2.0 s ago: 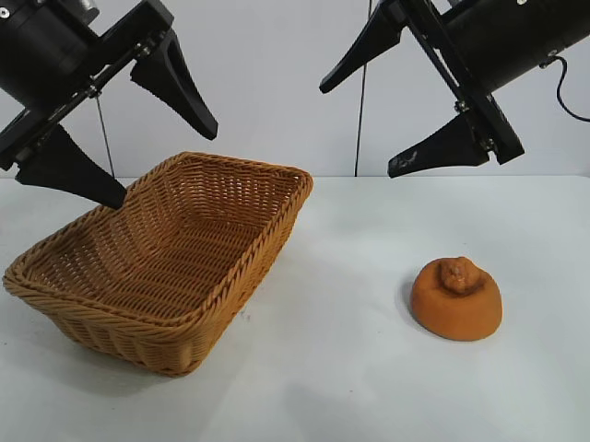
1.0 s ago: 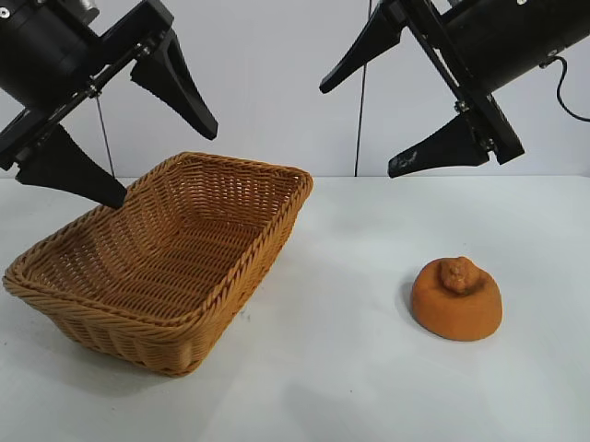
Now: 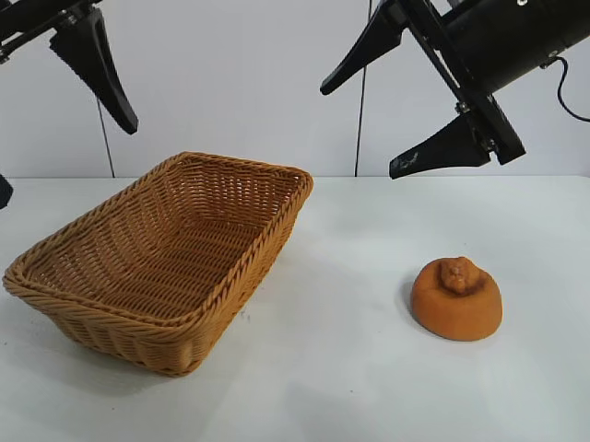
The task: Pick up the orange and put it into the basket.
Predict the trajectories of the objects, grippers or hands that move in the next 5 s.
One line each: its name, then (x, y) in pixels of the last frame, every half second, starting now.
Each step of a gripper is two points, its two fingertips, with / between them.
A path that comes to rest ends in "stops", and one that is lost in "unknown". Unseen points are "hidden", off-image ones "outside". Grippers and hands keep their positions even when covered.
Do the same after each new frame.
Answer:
brown wicker basket: (160, 262) (160, 262) (160, 262) (160, 262) (174, 256) (178, 237) (191, 211) (211, 228) (232, 259) (237, 279) (237, 279)
robot's left gripper: (30, 196)/(114, 152) (12, 271)/(100, 219) (39, 297)/(114, 240) (85, 363)/(146, 309) (104, 352)/(126, 330) (99, 309)/(106, 302) (76, 256)/(84, 251) (93, 244)/(101, 241) (118, 266)/(125, 264) (124, 288)/(134, 285) (101, 267)/(154, 253)

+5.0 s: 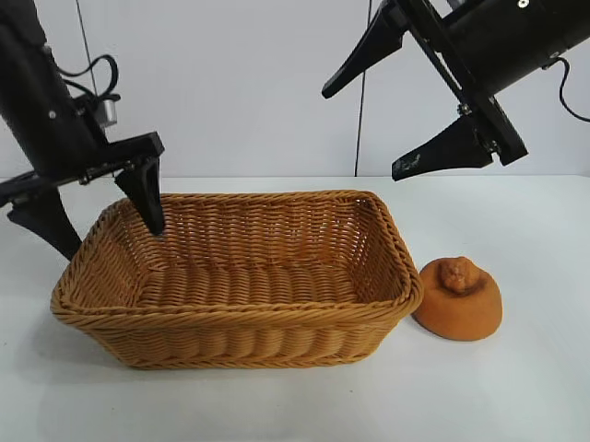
robot's left gripper: (97, 259)/(150, 245) outside/(46, 177) outside outside outside stops
robot's right gripper: (337, 123)/(379, 172) (337, 123)/(380, 172) (337, 123)/(380, 172) (338, 124)/(381, 173) (337, 124)/(380, 173) (336, 126)/(379, 175) (350, 153)/(398, 195) (466, 192)/(531, 204) (498, 195)/(562, 209) (464, 262)/(522, 278) (450, 298)/(483, 310)

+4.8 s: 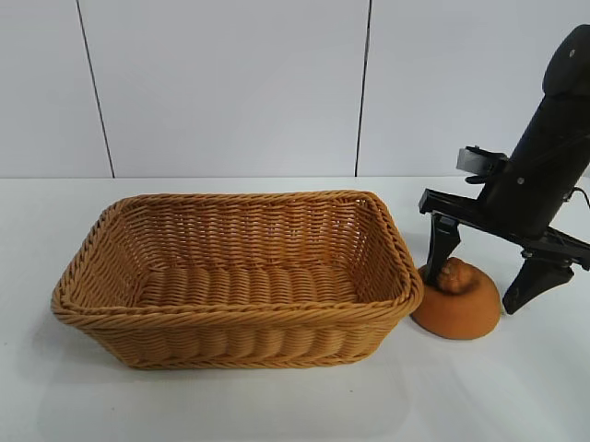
soft toy orange: (455, 298) (470, 277) (485, 172) (381, 130) (298, 192) (232, 270) (237, 276) stops
robot's right gripper: (442, 296)/(494, 314) (467, 293)/(467, 293) (484, 157)/(484, 157) (386, 129)/(386, 129) (247, 187)/(247, 187) (227, 269)/(229, 269) (193, 228)/(255, 233) (261, 132)/(320, 132) (439, 110)/(494, 110) (530, 125)/(588, 127) outside

